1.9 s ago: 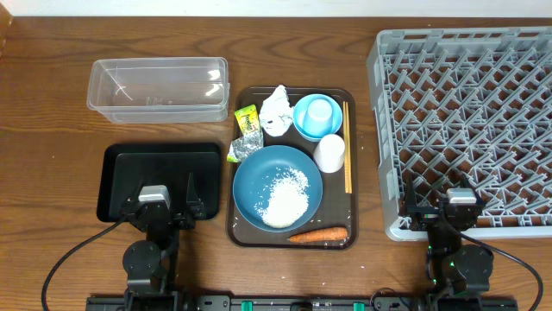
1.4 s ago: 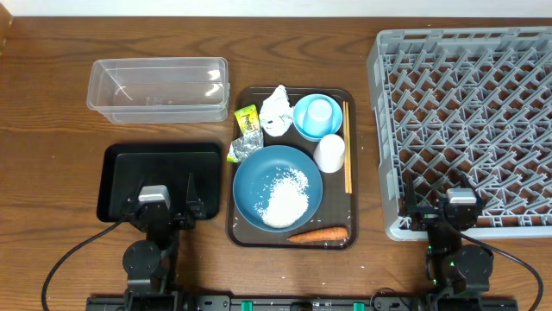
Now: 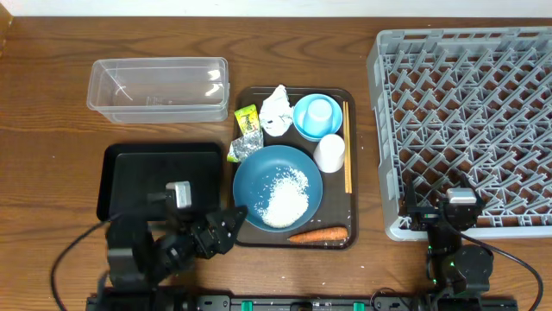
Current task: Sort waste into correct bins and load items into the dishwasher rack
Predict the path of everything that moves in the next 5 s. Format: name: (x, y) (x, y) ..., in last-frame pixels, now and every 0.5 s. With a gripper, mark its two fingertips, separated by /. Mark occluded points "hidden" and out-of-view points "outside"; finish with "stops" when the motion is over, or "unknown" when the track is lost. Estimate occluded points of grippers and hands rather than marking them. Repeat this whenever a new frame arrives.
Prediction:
robot's left gripper: (216, 210)/(243, 209) (202, 188)/(238, 186) (229, 212)/(273, 217) (271, 209)/(315, 223) (299, 204)/(335, 232) (303, 195)/(333, 217) (295, 191)/(326, 206) (299, 201)/(321, 212) (303, 208)/(318, 215) (309, 211)/(313, 213) (311, 209)/(312, 209)

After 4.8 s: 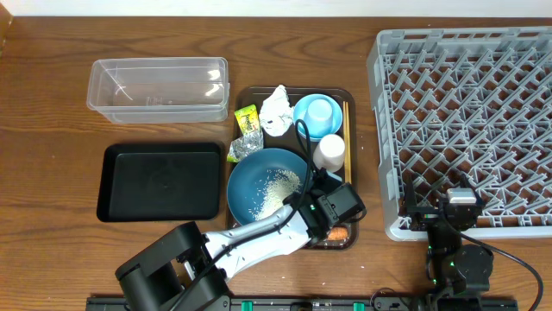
large blue plate: (272, 191) (268, 189) (244, 166) (210, 141) (195, 152) (193, 148) (179, 145) (164, 149) (166, 153) (188, 162) (216, 171)
white rice: (279, 200) (278, 196) (253, 170) hidden (199, 175) (186, 170) (177, 177) (167, 188) (159, 187) stops
robot's left gripper: (309, 210)/(310, 211) (309, 205)/(309, 205) (287, 177)/(288, 177) (246, 140)/(247, 140) (230, 132)/(231, 132) (208, 123)/(209, 122) (185, 117)/(185, 116) (145, 123)/(145, 123) (149, 126)/(149, 126) (156, 134)/(156, 134) (238, 170)/(239, 170)

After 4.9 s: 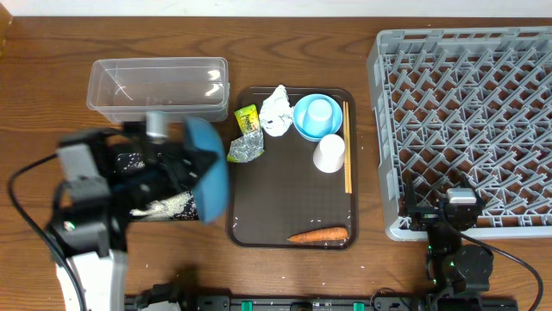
large blue plate: (205, 169) (261, 180) (271, 183) (271, 187) stops
robot's left gripper: (219, 159)/(220, 159) (296, 179)/(297, 180) (307, 189)/(309, 190) (304, 186)/(318, 189) (309, 226)/(322, 236) (317, 232)/(327, 244) (319, 231)/(329, 243) (320, 231)/(329, 242) (316, 231)/(327, 246) (317, 228)/(331, 246) (320, 232)/(326, 241)

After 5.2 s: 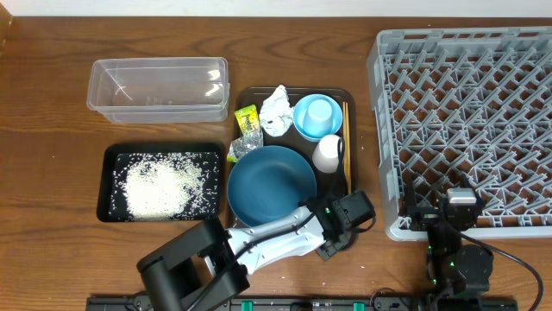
robot's left gripper: (320, 232)/(326, 241) (320, 208)/(329, 216) (196, 148)/(207, 146) (166, 166)/(174, 159) (162, 174)/(175, 162) (165, 178)/(178, 166) (199, 154)/(225, 142) (262, 184)/(294, 190) (265, 184)/(302, 194) (280, 173)/(318, 181) (251, 171)/(290, 174)

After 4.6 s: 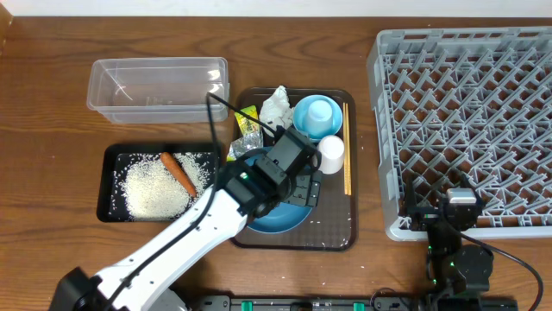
robot's left gripper: (278, 177)/(316, 185) (238, 169)/(278, 168) (227, 146)/(263, 141) (243, 115)/(279, 122) (257, 107)/(292, 116) (255, 112)/(284, 122) (261, 119)/(286, 127) (276, 126)/(278, 127) (288, 112)/(288, 112) (255, 69)/(256, 70) (170, 56)/(183, 51)

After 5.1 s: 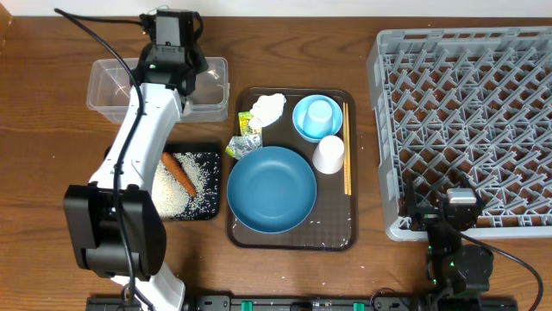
crumpled white napkin: (267, 110) (267, 110) (267, 110) (267, 110) hidden (274, 76) hidden hidden hidden (151, 98) (151, 98)
robot's left gripper: (170, 60)/(188, 53) (240, 72)/(264, 72) (255, 91)/(279, 99) (255, 104)/(278, 113) (265, 113)/(269, 115) (265, 76)/(266, 77) (179, 58)/(187, 57) (159, 81)/(192, 71) (209, 120)/(239, 112) (215, 141)/(243, 133) (222, 140)/(250, 134)

